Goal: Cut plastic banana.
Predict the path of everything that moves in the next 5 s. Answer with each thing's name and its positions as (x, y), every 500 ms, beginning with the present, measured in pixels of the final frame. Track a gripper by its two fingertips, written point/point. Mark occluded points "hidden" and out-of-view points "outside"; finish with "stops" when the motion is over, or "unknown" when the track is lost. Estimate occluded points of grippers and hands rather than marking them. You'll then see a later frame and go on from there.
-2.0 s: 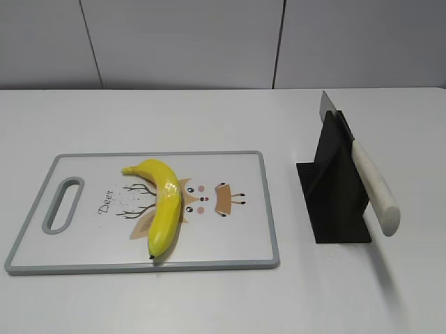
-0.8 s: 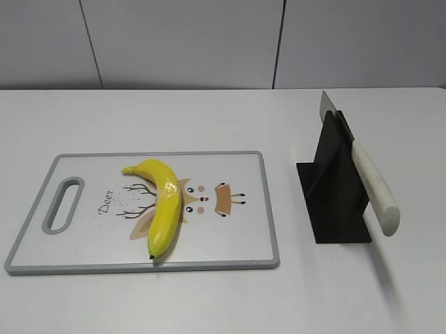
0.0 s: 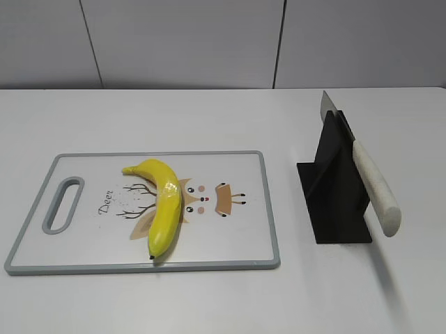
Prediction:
white-handled kitchen knife: (358, 157) (358, 157) (358, 157) (358, 157) (358, 157) (364, 141) (346, 105) (285, 63) (202, 110) (166, 118) (171, 126)
left gripper: outside outside outside outside outside outside outside outside outside (70, 119)/(69, 82) (83, 148)/(89, 128)
right gripper: outside (445, 182)/(445, 177) (383, 175)/(445, 169) (373, 194)/(418, 187) (363, 214)/(391, 205) (371, 188)/(397, 183) (365, 144)/(389, 140) (335, 105)/(355, 93) (275, 129)/(286, 116) (244, 134)/(254, 120) (245, 143)/(254, 129)

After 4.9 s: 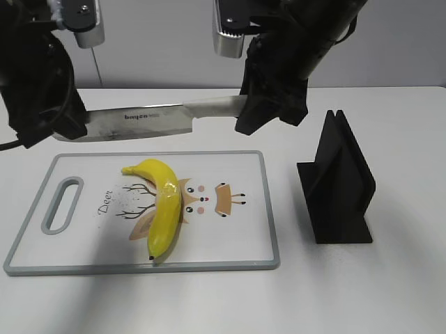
white-handled kitchen knife: (166, 117) (185, 157) (191, 165) (185, 129) (183, 106) (199, 114) (224, 93) (254, 83) (312, 101) (369, 118) (381, 120)
left gripper: (79, 136)/(82, 117) (97, 184)/(108, 164) (97, 195)/(115, 177) (93, 156)/(103, 141) (97, 128)/(99, 115) (92, 130)/(94, 100) (56, 99)/(62, 72) outside outside outside outside
right gripper: (242, 133)/(253, 119) (251, 174)/(259, 160) (253, 183)/(261, 169) (252, 149)/(260, 136) (253, 128)/(262, 115) (256, 125)/(266, 112) (261, 115)/(275, 103) (274, 113)/(294, 107) (325, 137)/(347, 132) (375, 160)/(401, 158) (385, 163)/(411, 159)

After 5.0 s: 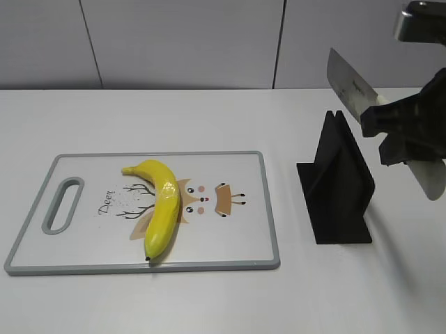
white-handled kitchen knife: (382, 120) (369, 131) (369, 138) (370, 145) (368, 154) (364, 160) (362, 163) stops
right gripper: (386, 164)/(411, 159) (370, 173)/(396, 169) (369, 180)/(394, 176) (370, 188)/(395, 182) (368, 197)/(394, 191) (381, 208)/(409, 203) (410, 220)/(439, 218) outside outside outside outside

